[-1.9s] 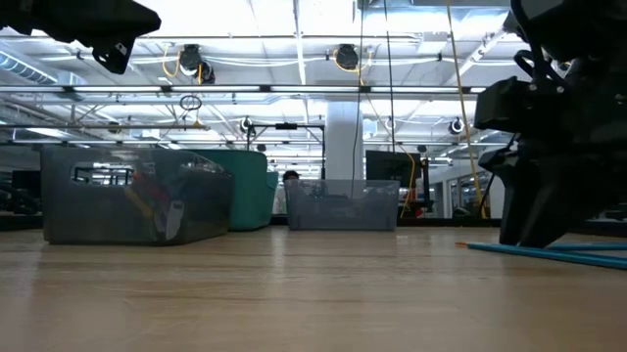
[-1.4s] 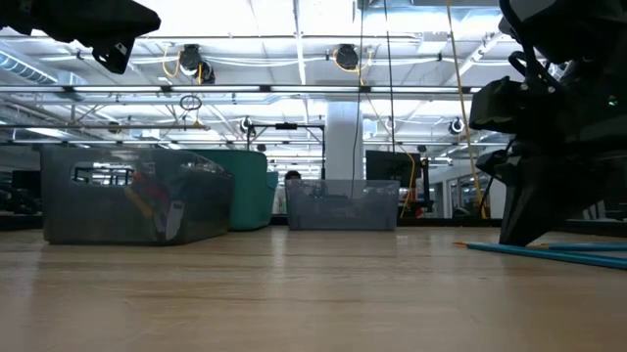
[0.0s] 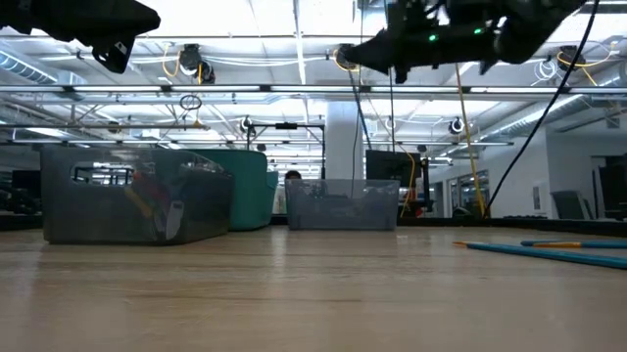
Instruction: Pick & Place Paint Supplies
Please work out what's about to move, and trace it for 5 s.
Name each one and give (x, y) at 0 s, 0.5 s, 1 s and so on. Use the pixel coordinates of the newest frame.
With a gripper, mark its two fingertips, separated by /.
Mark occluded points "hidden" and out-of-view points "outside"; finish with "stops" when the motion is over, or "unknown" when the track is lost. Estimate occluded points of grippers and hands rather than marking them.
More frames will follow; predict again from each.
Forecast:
thin blue paintbrush: (360, 107) (354, 173) (356, 182) (348, 225) stops
blue paintbrush with gold ferrule: (605, 244) (605, 244) (605, 244) (605, 244) (605, 244) (607, 244) (609, 244) (583, 242) (502, 200) (405, 129) (348, 98)
robot's right gripper: (345, 46)/(345, 46) (335, 134)/(335, 134) (337, 148)/(337, 148) (337, 107)/(344, 110) (447, 105)/(437, 112) outside/(617, 201) outside outside (565, 221)/(565, 221) (413, 110)/(413, 110) (363, 101)/(363, 101)

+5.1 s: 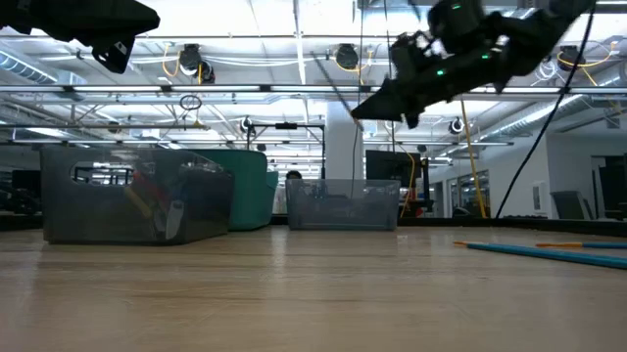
blue paintbrush with gold ferrule: (337, 92) (338, 148) (341, 164) (340, 166) (341, 178) (345, 224) stops
robot's right gripper: (354, 107)/(354, 107) (360, 163)/(360, 163) (369, 174)/(369, 174) (370, 175)/(370, 175) (370, 175)/(370, 175) (368, 174)/(370, 173) (335, 123)/(339, 124) outside (432, 96)/(414, 98) (552, 230)/(529, 222) (555, 245)/(541, 240)

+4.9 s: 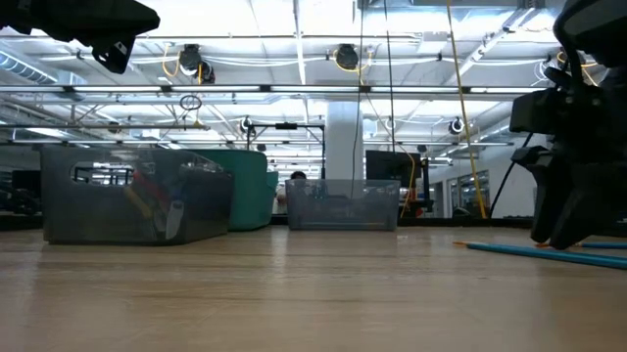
blue paintbrush with gold ferrule: (609, 245) (613, 246) (604, 245) (562, 230) (481, 177) (384, 105) (373, 95) (376, 58) (391, 39) stops
robot's left gripper: (157, 18)/(154, 14) (157, 18)/(154, 14) (157, 18)/(154, 14) (157, 18)/(154, 14) (157, 18)/(154, 14) (157, 18)/(154, 14) (157, 18)/(154, 14) (157, 18)/(154, 14) (157, 18)/(154, 14) (158, 15)/(155, 11) outside
robot's right gripper: (556, 245)/(539, 239) (546, 241)/(543, 240) (535, 242)/(535, 242) (484, 213)/(484, 213) (384, 113)/(384, 113) (353, 35)/(353, 35) (355, 28)/(355, 28) outside outside stops

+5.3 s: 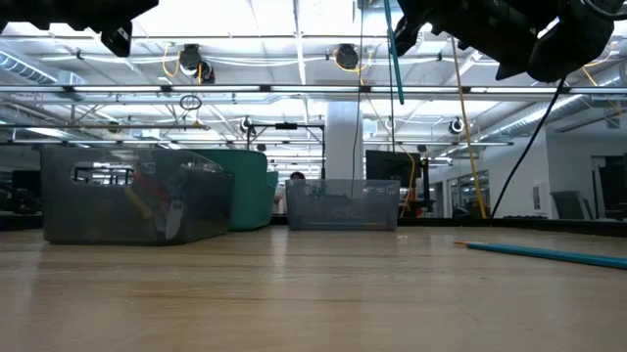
blue paintbrush with gold ferrule: (393, 40) (393, 41) (393, 42) (392, 44) (385, 52) (377, 67) (374, 89) (365, 121) (351, 160) (347, 183) (342, 219)
robot's left gripper: outside (138, 1)/outside (130, 16)/(128, 13) (143, 63)/(140, 61) (138, 68)/(135, 65) (138, 76)/(135, 74) stops
robot's right gripper: outside outside outside outside outside outside (358, 34)/(358, 34) (341, 56)/(341, 56) (331, 122)/(331, 122) (328, 160)/(328, 160) (321, 146)/(328, 148)

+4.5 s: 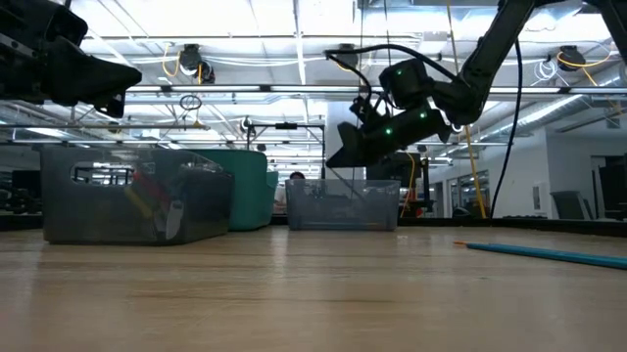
blue paintbrush with gold ferrule: (347, 184) (341, 221) stops
blue paintbrush with orange tip: (547, 252) (547, 252) (547, 252) (547, 252) (549, 253) (546, 253) (524, 252) stops
robot's right gripper: (328, 160)/(328, 160) (321, 142)/(328, 145) (360, 86)/(362, 94) (462, 149)/(448, 154) outside/(608, 255) (566, 246)/(563, 247) (432, 206)/(432, 206) (341, 64)/(341, 68) (410, 168)/(420, 172) (435, 235)/(443, 233) (446, 254)/(451, 252)

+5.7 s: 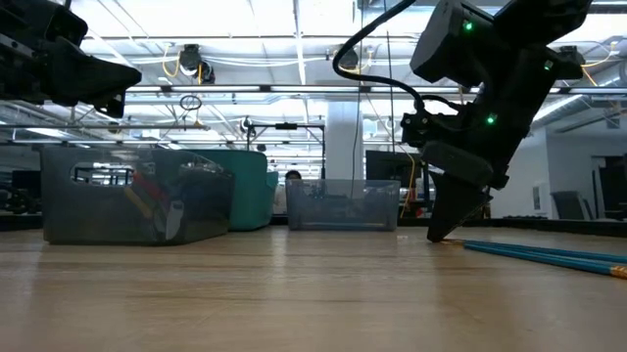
blue paintbrush with orange tip: (533, 249) (502, 229) (435, 167) (428, 96) (478, 47) (359, 41) (346, 76) (344, 132) (354, 172) (354, 199) (353, 224)
robot's right gripper: (448, 253)/(448, 253) (419, 199)/(419, 199) (369, 110)/(369, 110) (342, 20)/(342, 20) outside outside (325, 8)/(325, 8) (334, 85)/(334, 85) (340, 135)/(340, 135) (347, 152)/(347, 152) (325, 125)/(329, 126)

